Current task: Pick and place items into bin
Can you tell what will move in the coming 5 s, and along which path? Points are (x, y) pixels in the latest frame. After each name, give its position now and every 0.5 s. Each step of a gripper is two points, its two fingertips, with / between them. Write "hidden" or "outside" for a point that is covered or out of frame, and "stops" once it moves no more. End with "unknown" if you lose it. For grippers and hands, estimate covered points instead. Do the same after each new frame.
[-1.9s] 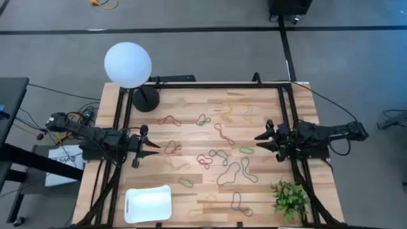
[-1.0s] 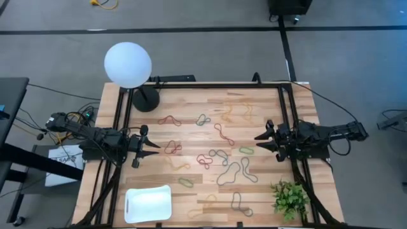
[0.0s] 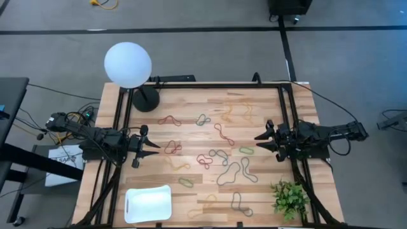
robot's left gripper: (160, 148)/(159, 153) (160, 148)/(159, 153) (160, 148)/(159, 153) (160, 148)/(159, 153) (160, 148)/(159, 153) (160, 148)/(159, 153) (160, 148)/(159, 153) (160, 148)/(159, 152) (159, 129)/(160, 133) (155, 123)/(157, 125) (163, 121)/(165, 123)
robot's right gripper: (256, 144)/(254, 139) (256, 144)/(254, 139) (256, 144)/(254, 139) (256, 144)/(254, 139) (256, 144)/(254, 139) (256, 144)/(254, 139) (256, 144)/(254, 139) (256, 144)/(254, 139) (256, 144)/(254, 139) (256, 144)/(255, 138) (257, 132)/(257, 126)

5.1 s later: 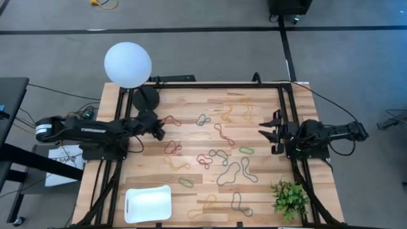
red rubber band: (169, 121) (169, 121) (169, 121) (168, 132) (167, 151) (162, 167) (158, 183) (154, 196) stops
robot's left gripper: (163, 121)/(165, 123) (164, 118)/(166, 120) (165, 117)/(167, 119) (174, 121)/(174, 121) (165, 156)/(165, 156) (146, 181)/(146, 181) (147, 196)/(147, 196) (152, 200)/(152, 200) (155, 197)/(155, 199) (171, 171)/(171, 171) (178, 138)/(178, 138)

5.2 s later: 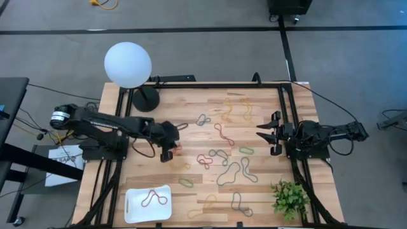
red rubber band: (172, 148) (172, 148) hidden hidden hidden hidden hidden (158, 198) stops
robot's left gripper: (177, 147)/(177, 147) (175, 149)/(176, 152) (173, 151)/(173, 151) (157, 177)/(157, 177) (159, 199)/(159, 200) (154, 194)/(154, 198) (158, 161)/(158, 163) (150, 120)/(151, 121) (161, 120)/(162, 121) stops
robot's right gripper: (256, 133)/(256, 127) (256, 133)/(256, 127) (256, 133)/(256, 127) (256, 133)/(256, 128) (256, 133)/(256, 127) (257, 132)/(257, 126) (254, 124)/(255, 119) (249, 113)/(253, 110) (247, 109)/(251, 107) (246, 109)/(250, 107) (245, 110)/(248, 109)

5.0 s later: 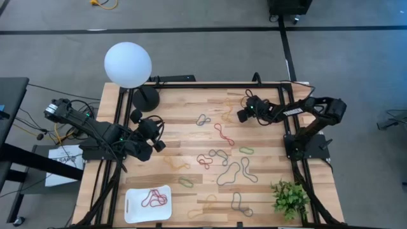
yellow rubber band: (247, 111) (227, 121) (208, 132) (197, 140) (193, 142) hidden hidden hidden hidden hidden hidden
robot's left gripper: (164, 121)/(164, 122) (164, 122)/(165, 123) (181, 124)/(183, 128) (192, 127)/(195, 136) (193, 127)/(195, 135) (193, 133)/(194, 134) (177, 160)/(177, 160) (158, 197)/(158, 197) (157, 201)/(157, 201) (159, 196)/(159, 200) (159, 165)/(159, 169)
robot's right gripper: (245, 110)/(248, 109) (232, 112)/(233, 112) (211, 124)/(211, 124) (195, 131)/(195, 131) (192, 133)/(192, 133) (196, 136)/(196, 135) (203, 147)/(204, 144) stops

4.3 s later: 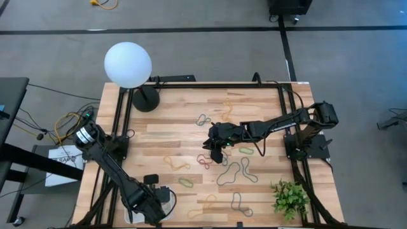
yellow rubber band: (227, 111) (227, 111) (227, 111) (227, 111) (227, 111) (225, 114) (219, 119) (204, 133) (196, 143) (193, 147) (192, 147)
robot's left gripper: (158, 199)/(158, 200) (155, 179)/(155, 184) (160, 146)/(160, 150) (155, 125)/(157, 128) (162, 129)/(165, 133) (163, 129)/(165, 133) (163, 129)/(165, 133) (175, 128)/(177, 133) (189, 130)/(192, 139) (193, 132)/(195, 139) (194, 138)/(194, 139)
robot's right gripper: (203, 148)/(203, 145) (203, 148)/(203, 145) (211, 142)/(212, 139) (228, 108)/(229, 106) (229, 110)/(231, 108) (228, 109)/(230, 108) (221, 115)/(221, 115) (204, 128)/(204, 128) (195, 138)/(195, 138) stops

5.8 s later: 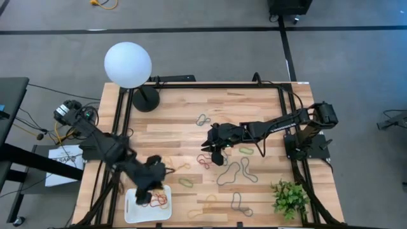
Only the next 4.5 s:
yellow rubber band: (176, 164) (176, 164) (176, 164) (176, 164) (176, 164) (176, 164) (175, 162) (175, 157) stops
robot's left gripper: (163, 189)/(163, 189) (158, 194)/(158, 195) (155, 192)/(155, 197) (159, 175)/(159, 179) (164, 162)/(165, 166) (166, 152)/(168, 156) (170, 149)/(172, 153) (172, 145)/(175, 154) (171, 142)/(174, 151) (172, 146)/(173, 150)
robot's right gripper: (201, 150)/(202, 147) (202, 150)/(202, 147) (200, 153)/(199, 150) (185, 166)/(185, 162) (183, 169)/(183, 165) (184, 167)/(184, 167) (178, 155)/(178, 155) (176, 148)/(176, 148) (174, 149)/(174, 149) (172, 149)/(172, 149)

